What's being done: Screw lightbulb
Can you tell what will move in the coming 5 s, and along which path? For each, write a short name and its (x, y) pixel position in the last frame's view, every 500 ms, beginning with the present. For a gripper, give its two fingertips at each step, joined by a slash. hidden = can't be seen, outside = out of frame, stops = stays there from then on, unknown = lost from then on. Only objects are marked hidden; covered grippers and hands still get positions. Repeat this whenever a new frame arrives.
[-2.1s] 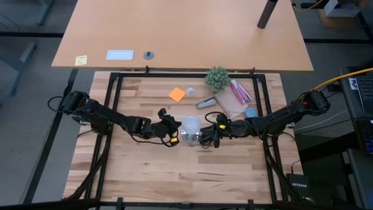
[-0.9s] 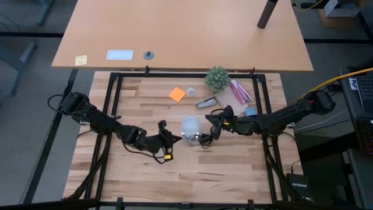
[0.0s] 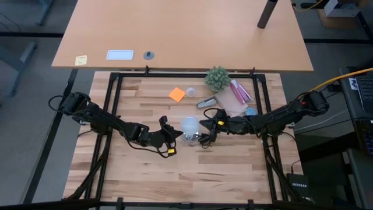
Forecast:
robot's left gripper: (183, 132)/(183, 132) (181, 128)/(181, 128) (181, 124)/(181, 124) (178, 136)/(178, 136) (182, 135)/(182, 135) (182, 132)/(182, 132) (181, 131)/(181, 132) (179, 127)/(179, 127) (178, 125)/(178, 126) (177, 137)/(177, 137) (182, 135)/(182, 135)

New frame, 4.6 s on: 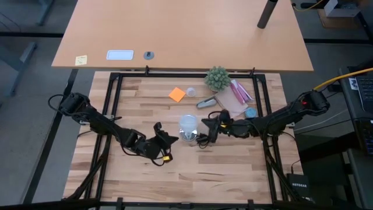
robot's left gripper: (178, 138)/(178, 138) (182, 134)/(182, 134) (183, 131)/(183, 131) (180, 127)/(180, 127) (178, 126)/(178, 126) (181, 136)/(181, 136) (182, 131)/(182, 132) (181, 130)/(181, 130) (179, 125)/(179, 125) (178, 135)/(178, 135) (181, 133)/(181, 133)
robot's right gripper: (202, 120)/(202, 120) (198, 117)/(198, 117) (197, 119)/(197, 119) (196, 126)/(196, 126) (197, 127)/(197, 127) (199, 117)/(199, 117) (197, 120)/(197, 120) (195, 123)/(195, 123) (190, 131)/(190, 131) (193, 122)/(193, 122) (195, 119)/(195, 119)

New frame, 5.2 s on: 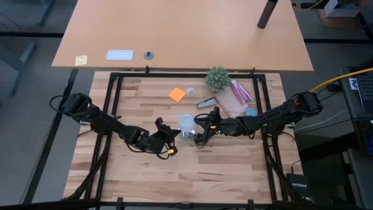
robot's left gripper: (181, 131)/(181, 131) (180, 127)/(180, 127) (179, 125)/(179, 125) (178, 133)/(178, 133) (180, 128)/(180, 128) (177, 124)/(177, 124) (177, 121)/(177, 121) (175, 125)/(175, 125) (172, 129)/(172, 129) (175, 137)/(175, 137) (175, 132)/(175, 132)

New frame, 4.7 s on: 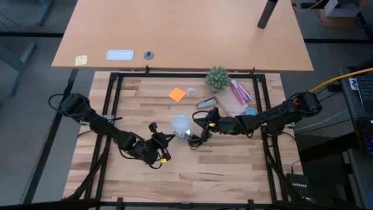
robot's left gripper: (175, 135)/(175, 135) (174, 131)/(174, 131) (173, 130)/(173, 130) (172, 124)/(172, 124) (170, 121)/(170, 121) (171, 133)/(171, 133) (173, 128)/(173, 128) (173, 122)/(173, 122) (171, 119)/(171, 119) (175, 131)/(175, 131) (176, 127)/(176, 127)
robot's right gripper: (194, 119)/(194, 119) (193, 121)/(193, 121) (190, 124)/(190, 123) (189, 128)/(189, 128) (190, 129)/(190, 129) (194, 117)/(194, 117) (191, 119)/(191, 118) (190, 123)/(190, 123) (189, 121)/(189, 121) (192, 112)/(192, 112) (192, 113)/(192, 113)

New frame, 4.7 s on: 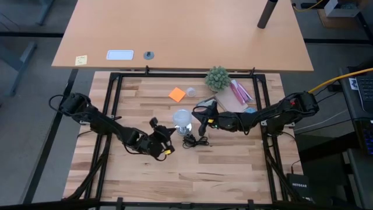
robot's left gripper: (176, 129)/(176, 129) (176, 125)/(176, 125) (175, 123)/(175, 123) (175, 117)/(175, 117) (173, 116)/(173, 116) (178, 129)/(178, 129) (178, 123)/(178, 123) (176, 116)/(176, 117) (174, 115)/(174, 115) (178, 128)/(178, 128) (180, 123)/(180, 123)
robot's right gripper: (192, 113)/(192, 113) (192, 115)/(192, 115) (191, 118)/(191, 118) (190, 124)/(190, 124) (191, 119)/(191, 119) (195, 113)/(195, 113) (193, 117)/(193, 117) (191, 123)/(191, 123) (190, 120)/(190, 120) (196, 111)/(196, 110) (194, 115)/(194, 115)

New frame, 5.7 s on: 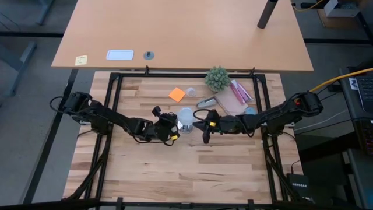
robot's left gripper: (178, 116)/(178, 116) (175, 120)/(175, 120) (176, 124)/(176, 124) (177, 125)/(177, 125) (177, 124)/(177, 124) (179, 128)/(179, 128) (179, 123)/(179, 123) (177, 119)/(177, 119) (177, 116)/(177, 116) (174, 114)/(174, 114) (178, 123)/(178, 123)
robot's right gripper: (193, 123)/(193, 123) (194, 115)/(194, 115) (196, 112)/(196, 112) (201, 112)/(201, 112) (205, 111)/(205, 111) (202, 113)/(202, 113) (198, 114)/(198, 114) (197, 118)/(197, 118) (195, 119)/(195, 119) (201, 110)/(201, 110) (197, 107)/(197, 107)

